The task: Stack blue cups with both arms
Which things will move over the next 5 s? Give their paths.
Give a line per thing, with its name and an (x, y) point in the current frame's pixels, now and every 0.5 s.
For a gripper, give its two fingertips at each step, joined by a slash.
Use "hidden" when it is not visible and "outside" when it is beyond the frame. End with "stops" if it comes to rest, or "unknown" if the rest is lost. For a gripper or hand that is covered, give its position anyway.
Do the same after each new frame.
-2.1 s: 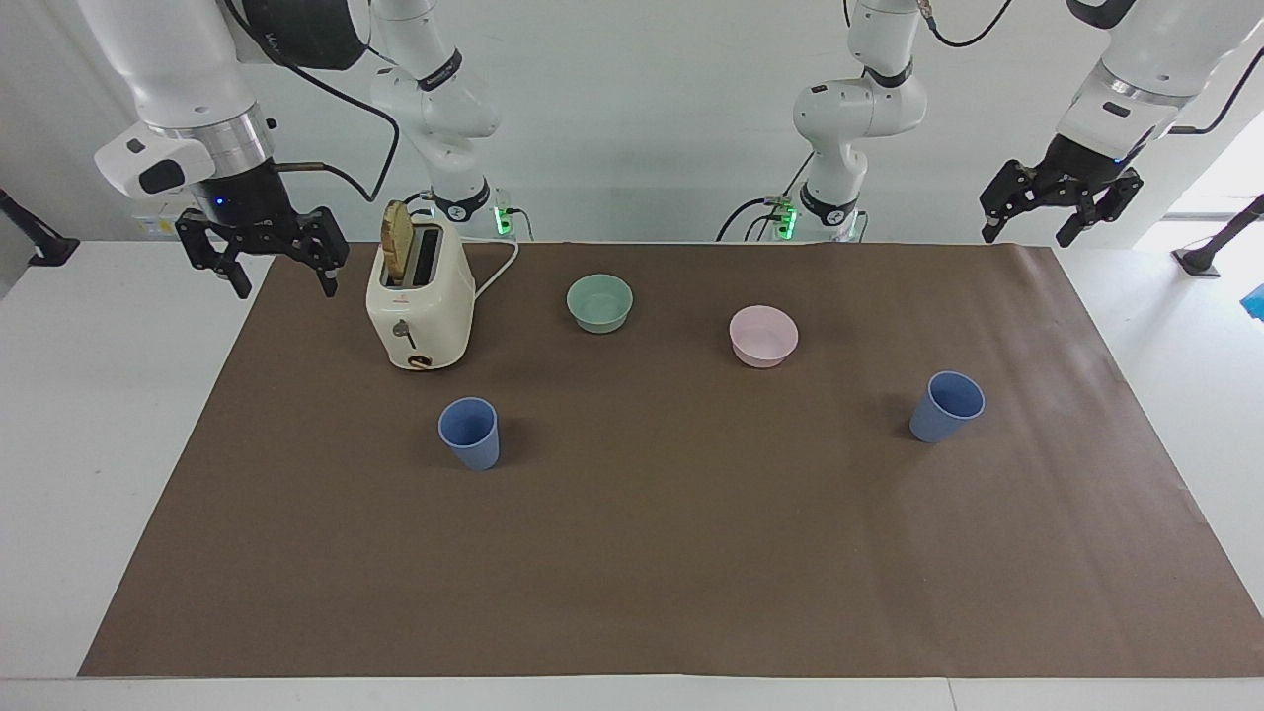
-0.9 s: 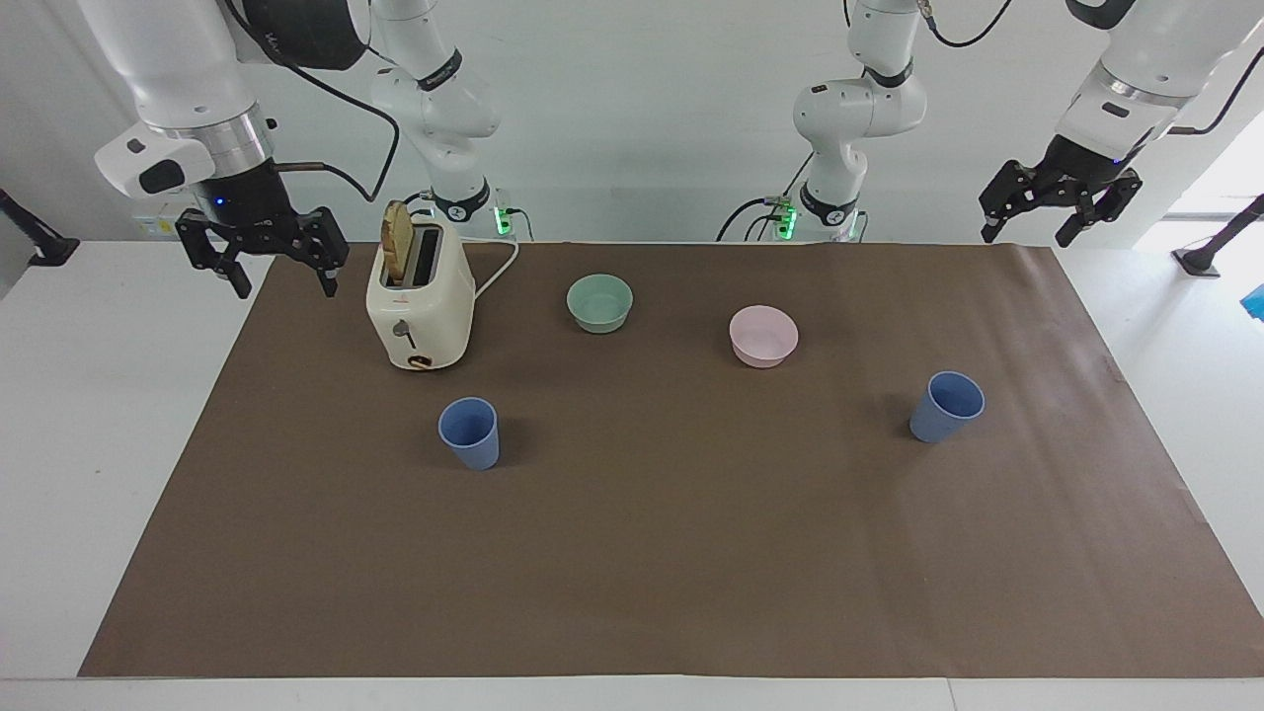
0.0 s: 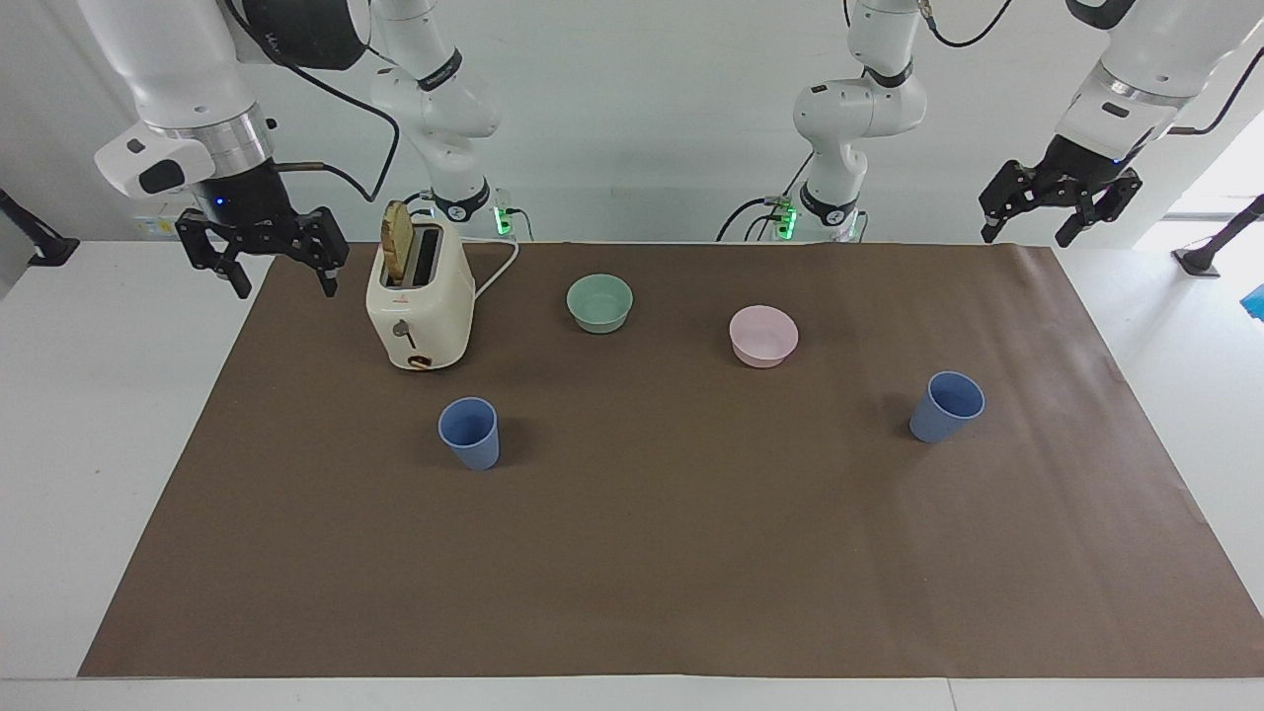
blue cup: (946, 407) (946, 407) (946, 407) (946, 407) (945, 406) (945, 402) (949, 395) (884, 369) (767, 386) (695, 410) (700, 413)
robot's left gripper: (1013, 245)/(1082, 245) (1073, 297)/(1136, 294) (1031, 353)/(1088, 349) (968, 388)/(1019, 383) (958, 393)/(991, 389) (975, 394)/(978, 393) (976, 354)/(978, 354) (833, 361)/(835, 361) (730, 397)/(733, 397) (721, 402)/(723, 402) (720, 404)/(723, 404)

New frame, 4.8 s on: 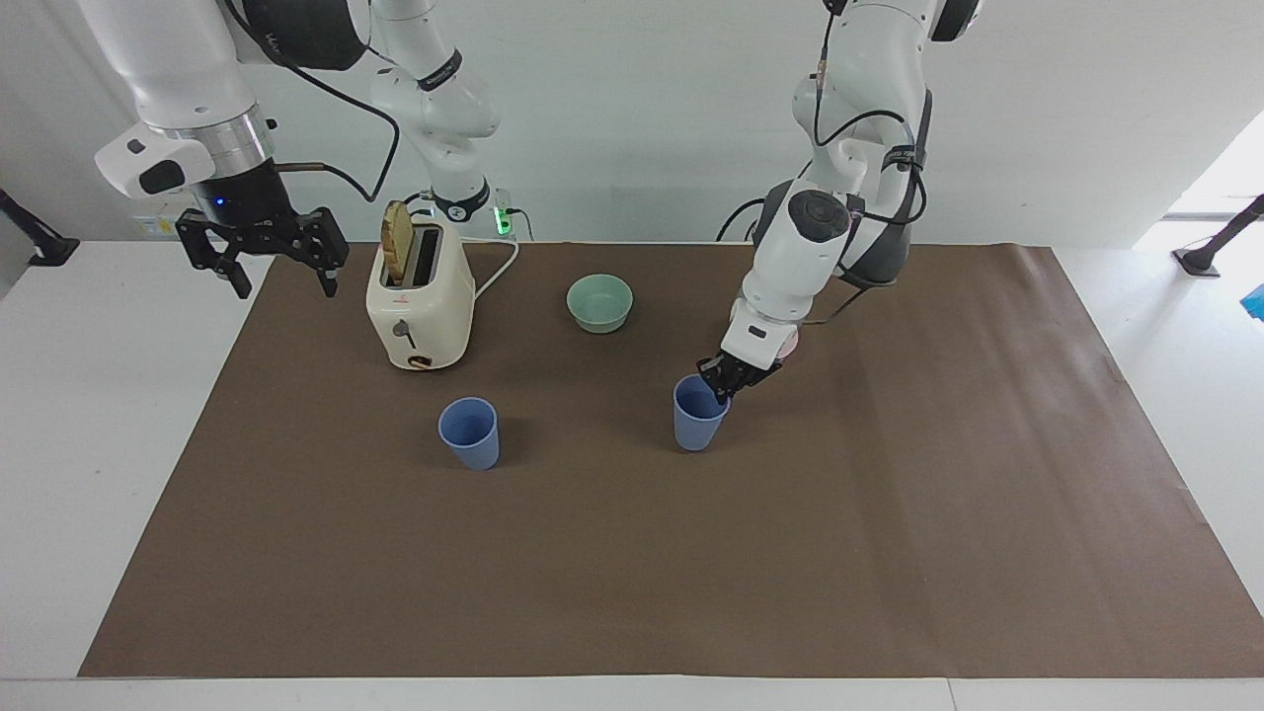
blue cup: (470, 433) (470, 433) (470, 433) (470, 433) (470, 433) (470, 433) (470, 433) (470, 433) (470, 433) (468, 434) (524, 399)
robot's left gripper: (721, 403)/(723, 403) (718, 405)/(727, 403) (724, 411)/(774, 400) (826, 355)/(886, 350) (902, 310)/(967, 311) (942, 250)/(1013, 252) (963, 247)/(1034, 249) (960, 237)/(1031, 242) stops
robot's right gripper: (248, 294)/(329, 293) (248, 294)/(329, 293) (248, 294)/(329, 293) (248, 294)/(329, 293) (267, 302)/(345, 296) (339, 391)/(408, 381) (398, 442)/(460, 429) (413, 443)/(470, 431) (425, 444)/(462, 436) (443, 444)/(446, 443) (487, 408)/(490, 407)

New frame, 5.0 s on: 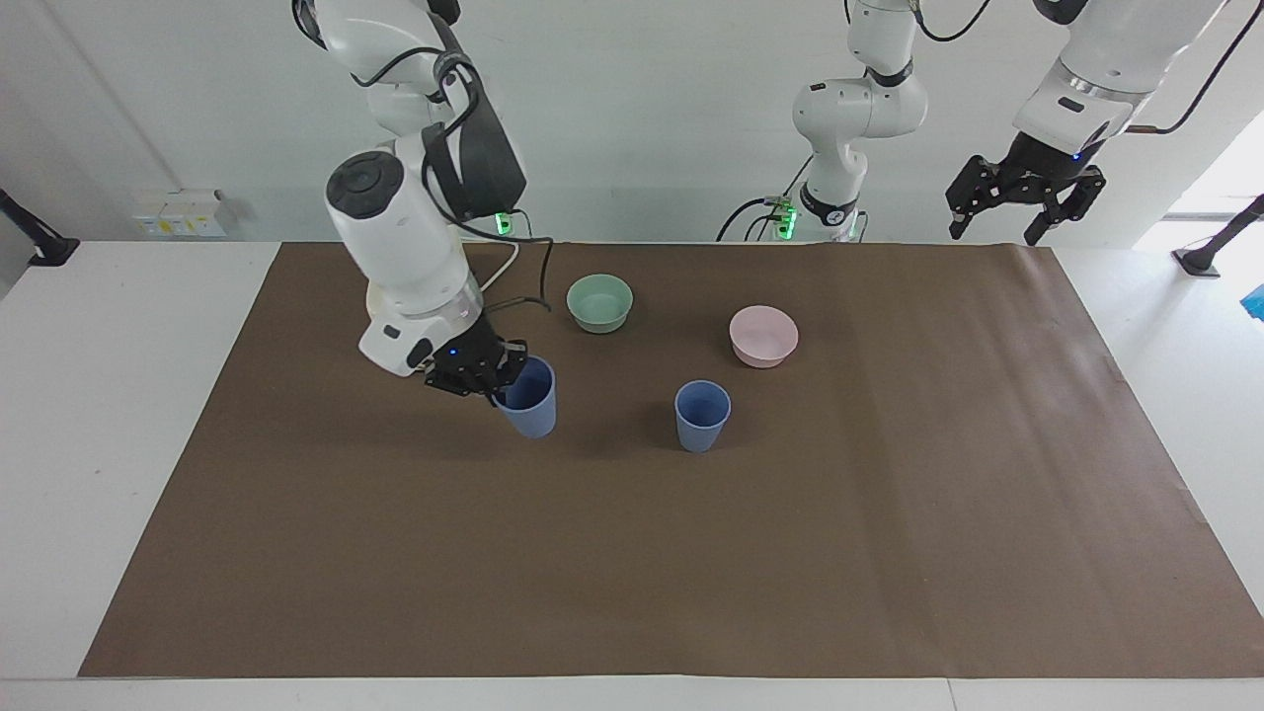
blue cup: (527, 397) (634, 351) (687, 340) (704, 359) (706, 368) (709, 374) (711, 377) (699, 393) (707, 401) stops
robot's right gripper: (493, 405)/(496, 404) (608, 353)/(611, 353) (662, 334)/(665, 334) (677, 370)/(679, 369) (677, 375)/(680, 374) (686, 373)/(689, 372) (680, 382)/(683, 381) (671, 397)/(674, 396) (679, 407)/(682, 406) (675, 408)/(680, 407) (664, 408)/(689, 403)

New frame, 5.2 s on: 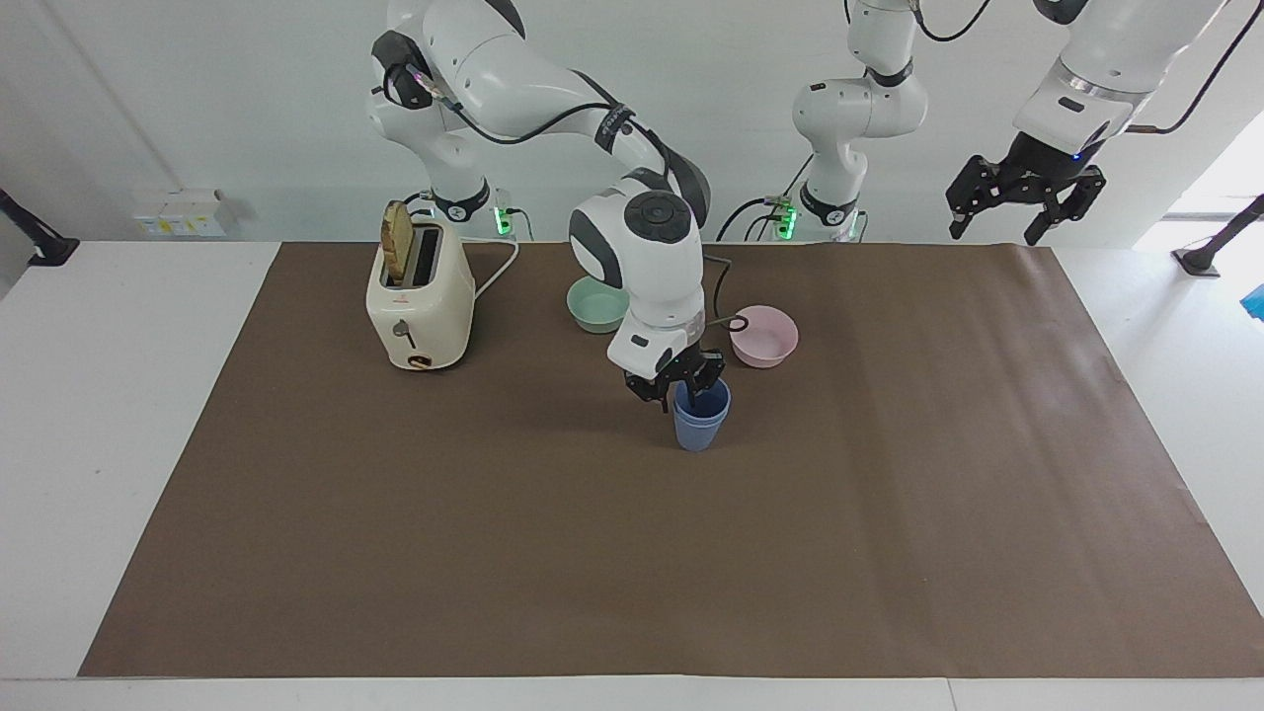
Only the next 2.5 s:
robot's right gripper: (656, 402)/(687, 396) (560, 351)/(627, 344) (405, 303)/(479, 303) (289, 254)/(368, 257) (199, 220)/(279, 229) (202, 221)/(283, 228)

